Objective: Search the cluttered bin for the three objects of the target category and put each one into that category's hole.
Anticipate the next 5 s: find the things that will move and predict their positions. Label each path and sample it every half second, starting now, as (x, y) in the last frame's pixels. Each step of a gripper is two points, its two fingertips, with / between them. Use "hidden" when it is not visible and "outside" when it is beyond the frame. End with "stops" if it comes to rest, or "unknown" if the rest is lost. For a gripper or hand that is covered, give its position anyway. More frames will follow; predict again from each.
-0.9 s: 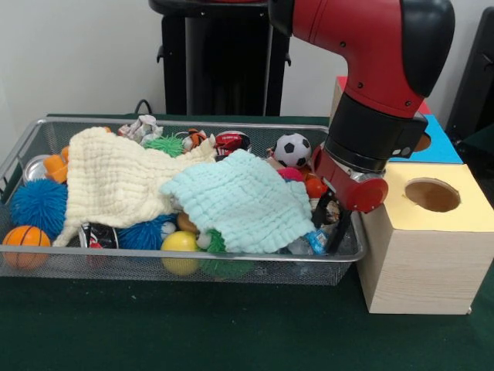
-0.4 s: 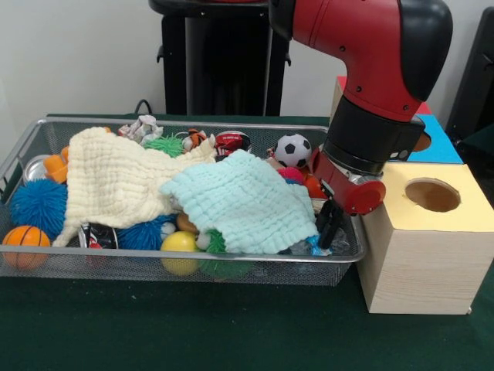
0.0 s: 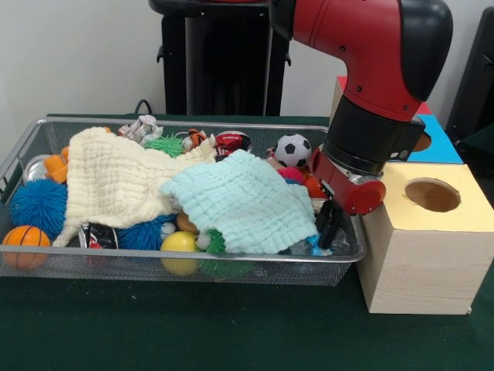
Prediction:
crushed clear plastic bottle with blue label: (317, 243) (316, 243) (316, 243) (314, 243) (312, 244) (312, 245) (312, 245) (310, 246) (310, 246) (309, 245) (299, 240)
robot gripper: (319, 235)/(323, 247) (313, 229)/(330, 256) (313, 228)/(331, 257) (311, 228)/(329, 258) (310, 227)/(329, 259) (310, 228)/(330, 259) (310, 229)/(329, 259) (313, 233)/(325, 258) (313, 233)/(325, 258) (312, 232)/(324, 257) (301, 223)/(309, 250)

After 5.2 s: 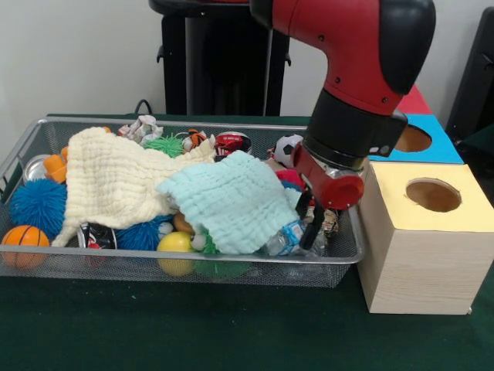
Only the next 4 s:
crushed clear plastic bottle with blue label: (296, 239) (283, 210) (283, 180) (291, 165) (298, 156) (301, 148) (306, 138) (308, 123) (306, 112)
light blue cloth: (233, 201) (224, 192) (223, 181) (231, 173) (236, 170) (237, 170) (241, 166) (247, 158) (249, 152)
robot gripper: (297, 220)/(305, 247) (289, 190)/(294, 219) (289, 158)/(295, 189) (297, 144)/(303, 174) (304, 136)/(310, 165) (306, 128)/(313, 156) (313, 118)/(319, 145) (314, 102)/(321, 129) (312, 91)/(320, 117)

